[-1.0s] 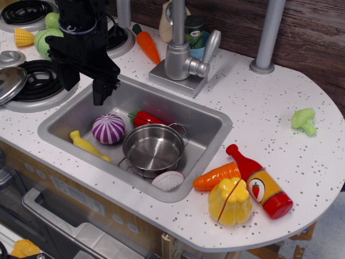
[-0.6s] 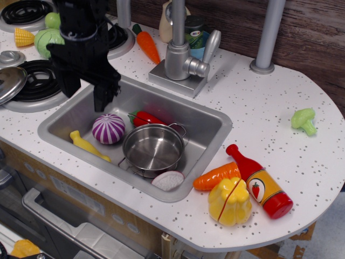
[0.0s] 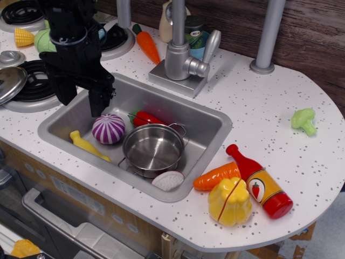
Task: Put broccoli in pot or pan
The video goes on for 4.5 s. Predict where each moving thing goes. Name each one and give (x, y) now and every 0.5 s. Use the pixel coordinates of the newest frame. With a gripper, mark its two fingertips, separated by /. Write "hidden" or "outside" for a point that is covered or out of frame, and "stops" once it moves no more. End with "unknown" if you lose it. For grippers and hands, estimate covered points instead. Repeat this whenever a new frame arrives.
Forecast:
green toy broccoli: (304, 121) (304, 121) (304, 121) (304, 121) (304, 121) (302, 121) (300, 120) (259, 118) (181, 94) (155, 117)
black robot gripper: (66, 105)/(96, 117) (142, 91)/(175, 105) (208, 103)/(243, 115) (275, 114)/(310, 125) (291, 112)/(326, 122) (284, 117)/(318, 126) (284, 123)/(313, 128) (244, 117)/(271, 126) (167, 92)/(192, 104) (141, 116)/(167, 127)

